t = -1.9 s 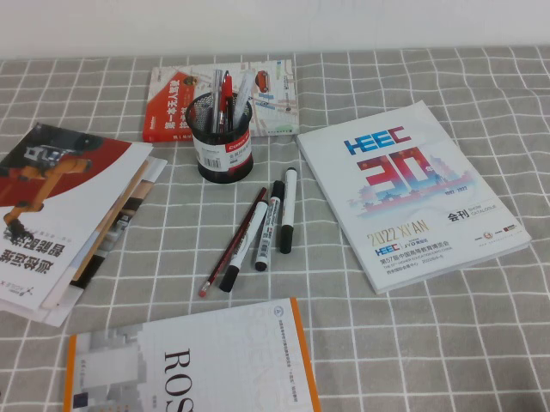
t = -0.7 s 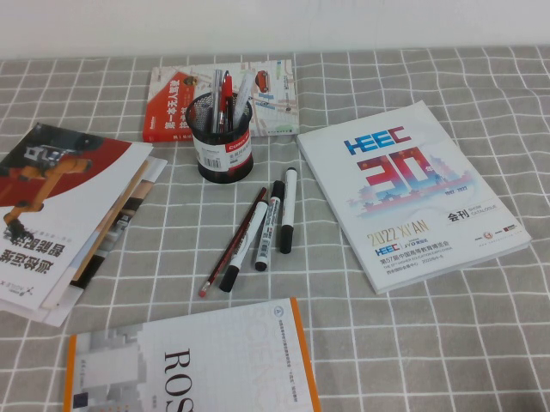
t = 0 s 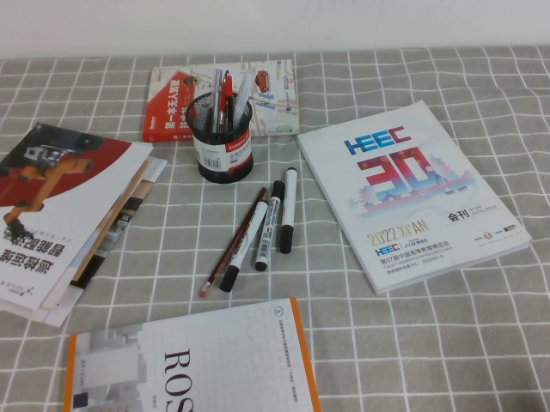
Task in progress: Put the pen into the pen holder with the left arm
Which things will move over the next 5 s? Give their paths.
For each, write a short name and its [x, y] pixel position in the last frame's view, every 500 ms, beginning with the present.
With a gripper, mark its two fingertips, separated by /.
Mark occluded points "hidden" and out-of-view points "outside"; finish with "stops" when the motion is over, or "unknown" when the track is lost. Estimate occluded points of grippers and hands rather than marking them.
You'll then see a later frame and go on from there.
red and black pencil: [233, 242] [233, 242] [233, 242] [233, 242] [233, 242] [233, 242] [233, 242] [229, 240] [228, 177] [205, 79] [185, 44]
white marker with black cap: [244, 246] [244, 246] [244, 246] [244, 246] [244, 246] [245, 247] [256, 249] stops
white marker with black cap: [270, 226] [270, 226] [270, 226] [270, 226] [270, 226] [271, 226] [279, 226] stops
robot's left gripper: outside outside [73, 251]/[73, 251] [194, 230]/[194, 230] [226, 227]/[227, 227] [225, 233]/[238, 240] [226, 240]/[239, 247] [228, 247]/[229, 248] [230, 183]/[232, 183] [197, 58]/[199, 59] [201, 39]/[203, 40]

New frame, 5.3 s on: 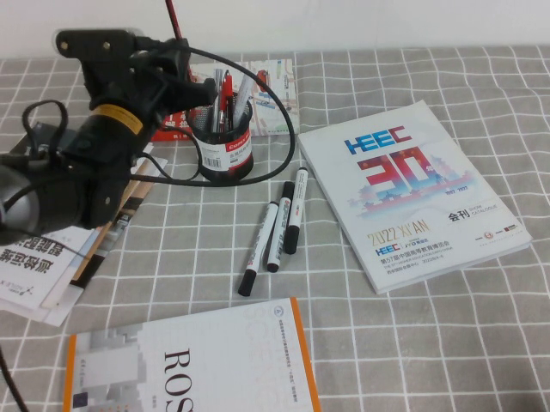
red and black pencil: [180, 46] [201, 60] [212, 80] [212, 99] stops
robot's left gripper: [184, 47]/[186, 47] [205, 64]/[207, 65] [216, 93]/[217, 94] [201, 90]/[224, 94] [167, 28]/[170, 29] [86, 79]/[86, 79] outside outside outside outside [4, 395]/[4, 395]

